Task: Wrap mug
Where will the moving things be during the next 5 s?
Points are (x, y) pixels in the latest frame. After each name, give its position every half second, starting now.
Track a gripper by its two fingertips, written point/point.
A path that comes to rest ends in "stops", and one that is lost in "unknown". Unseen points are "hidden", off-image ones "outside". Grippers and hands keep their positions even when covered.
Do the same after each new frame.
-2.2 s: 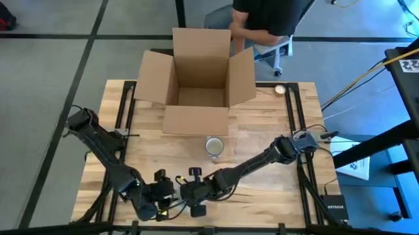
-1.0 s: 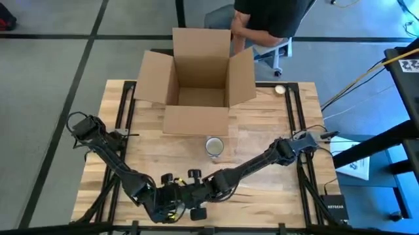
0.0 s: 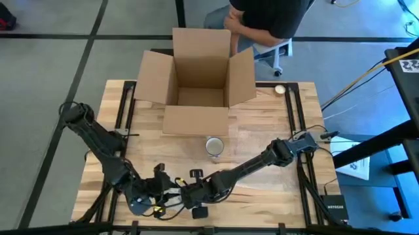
bubble wrap sheet: (178, 196) (179, 197) (179, 197) (180, 198) (181, 200) (181, 201) (180, 203) (181, 204) stops

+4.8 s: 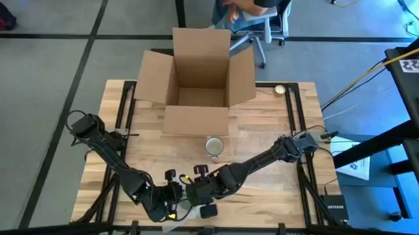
left gripper: (187, 198)/(185, 191) (185, 198)/(184, 193) (182, 196)/(181, 192) (175, 197)/(174, 193) (161, 202)/(159, 195) (174, 203)/(171, 195) (182, 201)/(179, 193) (185, 198)/(183, 191) stops
right gripper: (185, 198)/(183, 190) (180, 202)/(179, 195) (178, 197)/(177, 192) (177, 195)/(176, 190) (178, 196)/(177, 191) stops

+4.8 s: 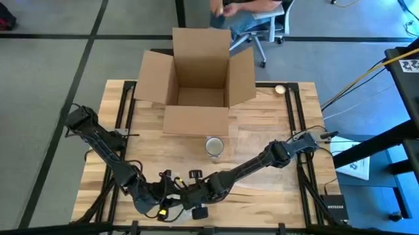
bubble wrap sheet: (181, 203) (183, 204) (185, 204) (187, 204) (188, 204) stops
right gripper: (180, 196)/(179, 191) (181, 196)/(180, 191) (182, 196)/(181, 191) (182, 196)/(182, 190) (182, 195)/(181, 189) (184, 194)/(182, 185) (185, 196)/(183, 186) (184, 197)/(182, 187) (189, 190)/(187, 179) (191, 196)/(190, 185) (188, 197)/(187, 188)

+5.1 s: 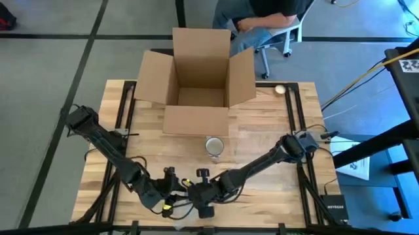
bubble wrap sheet: (190, 204) (190, 205) (191, 205) (191, 206) (195, 206) stops
left gripper: (189, 198)/(188, 189) (191, 198)/(189, 189) (192, 197)/(191, 189) (193, 197)/(192, 189) (192, 195)/(192, 189) (194, 195)/(193, 189) (196, 195)/(196, 190) (197, 196)/(196, 190) (193, 196)/(193, 190) stops
right gripper: (187, 197)/(187, 188) (188, 196)/(187, 188) (188, 196)/(188, 188) (190, 194)/(189, 187) (191, 195)/(191, 187) (210, 200)/(210, 190) (204, 198)/(204, 190) (201, 196)/(201, 189) (202, 196)/(202, 188) (198, 196)/(198, 189) (197, 194)/(197, 187)

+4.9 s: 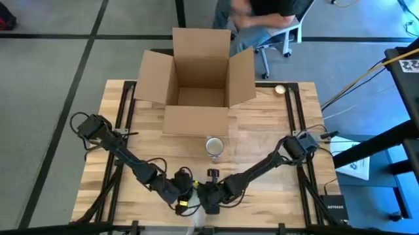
right gripper: (196, 194)/(196, 187) (201, 193)/(201, 185) (195, 197)/(195, 191) (200, 198)/(200, 191) (195, 200)/(195, 194) (197, 199)/(197, 193) (199, 199)/(199, 192) (195, 200)/(195, 194) (194, 195)/(194, 189) (194, 201)/(194, 195) (194, 208)/(194, 201)

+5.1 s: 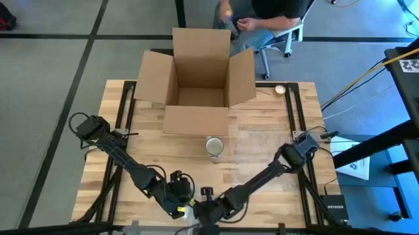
bubble wrap sheet: (193, 206) (192, 203) (191, 199) (191, 198) (191, 197) (190, 196) (188, 194) (186, 192) (184, 188) stops
green mug: (194, 196) (193, 194) (192, 191) (192, 191) (192, 191) (191, 191) (189, 189) (188, 188) (184, 185) stops
left gripper: (191, 199)/(191, 194) (192, 196)/(192, 191) (192, 192)/(192, 187) (192, 192)/(192, 187) (192, 193)/(192, 188) (192, 194)/(192, 188) (189, 191)/(189, 186) (184, 188)/(184, 182) (176, 185)/(174, 178) (169, 191)/(168, 184) (163, 200)/(162, 193)
right gripper: (192, 208)/(193, 202) (193, 194)/(193, 188) (193, 191)/(193, 185) (194, 192)/(194, 186) (192, 192)/(193, 186) (190, 192)/(191, 187) (187, 190)/(188, 185) (187, 191)/(188, 186) (183, 187)/(183, 181) (180, 185)/(181, 179) (179, 185)/(179, 178)

